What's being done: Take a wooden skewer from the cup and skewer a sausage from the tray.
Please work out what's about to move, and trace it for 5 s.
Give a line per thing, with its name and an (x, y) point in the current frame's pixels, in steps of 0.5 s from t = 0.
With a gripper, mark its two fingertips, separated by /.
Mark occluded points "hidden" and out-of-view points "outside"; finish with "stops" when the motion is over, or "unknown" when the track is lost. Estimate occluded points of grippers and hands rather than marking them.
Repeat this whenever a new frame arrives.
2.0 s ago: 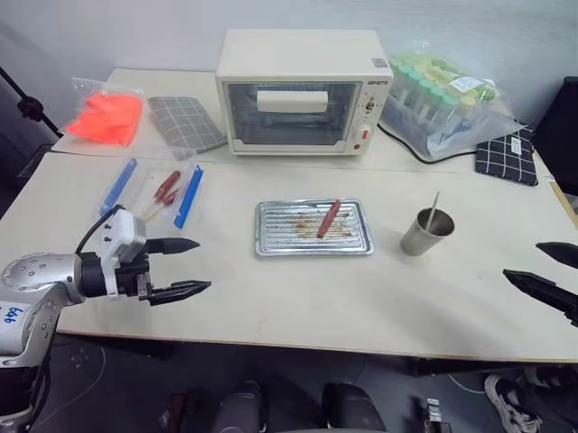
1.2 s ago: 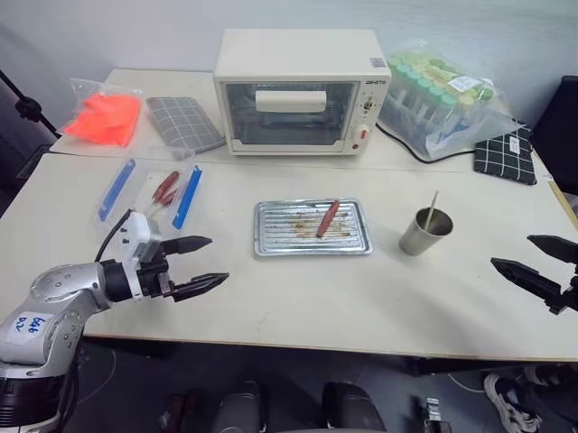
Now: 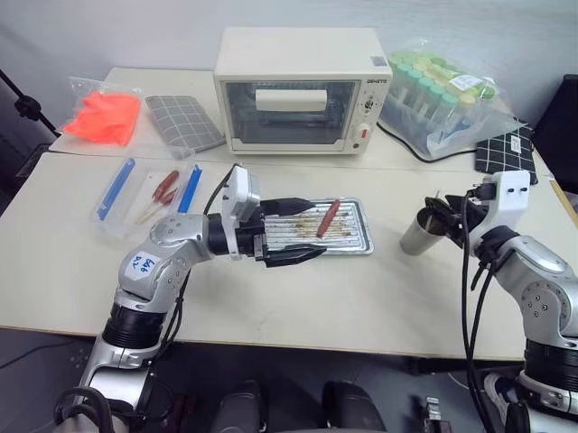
wooden skewer: (428, 221) (432, 223) (436, 219) (410, 127) (364, 152) (359, 153) (362, 149) (365, 145) (310, 151) (253, 193) (229, 207)
left gripper: (315, 205)/(327, 249) (315, 205)/(326, 247) (315, 198)/(328, 241) (315, 166)/(337, 204) (332, 142)/(361, 178) (348, 150)/(363, 168) (354, 147)/(364, 157) (359, 145)/(365, 150) (299, 154)/(303, 161) (244, 192)/(247, 199) (214, 209)/(217, 216)
right gripper: (425, 198)/(446, 196) (432, 196)/(437, 193) (436, 189)/(441, 186) (443, 75)/(449, 71) (393, 118)/(397, 115) (388, 120)/(393, 116) (391, 115)/(396, 111) (394, 112)/(398, 108) (383, 115)/(390, 109) (322, 168)/(335, 136) (319, 240)/(308, 211)

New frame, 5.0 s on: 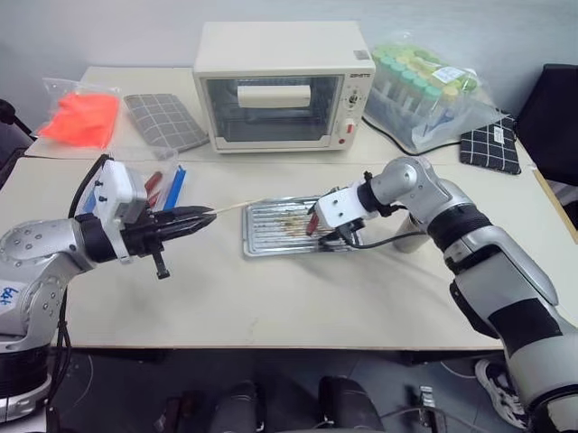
wooden skewer: (229, 207) (232, 206) (232, 200) (235, 201) (238, 201) (244, 207) (257, 216) (266, 224) (267, 223) (270, 223) (277, 218)
red sausage: (317, 216) (319, 219) (326, 224) (326, 227) (325, 231) (329, 232) (336, 230) (344, 226) (339, 226) (337, 226) (333, 222)
left gripper: (214, 209)/(217, 216) (217, 207)/(220, 214) (220, 200)/(224, 208) (223, 201)/(226, 208) (226, 202)/(229, 208) (233, 206)/(236, 213) (245, 212)/(247, 220) (254, 218)/(255, 226) (255, 218)/(257, 226) (257, 217)/(258, 226) (264, 213)/(265, 222)
right gripper: (319, 240)/(308, 211) (313, 236)/(305, 211) (313, 233)/(309, 217) (313, 235)/(311, 220) (313, 237)/(313, 223) (315, 237)/(317, 224) (320, 236)/(321, 223) (326, 233)/(326, 221) (320, 233)/(320, 221) (318, 232)/(318, 220) (314, 227)/(315, 215)

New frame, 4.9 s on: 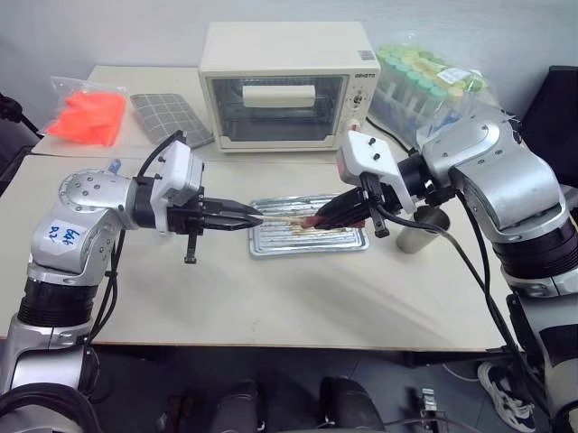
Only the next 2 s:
wooden skewer: (275, 218) (284, 218) (282, 222) (241, 221) (134, 170)
red sausage: (333, 222) (334, 221) (329, 225) (280, 215) (159, 144)
left gripper: (262, 213)/(263, 222) (272, 213)/(273, 221) (269, 218)/(270, 226) (229, 220)/(231, 226) (126, 177)/(131, 180)
right gripper: (314, 227)/(315, 216) (315, 226)/(316, 214) (313, 224)/(314, 207) (308, 195)/(311, 161) (304, 147)/(324, 107)

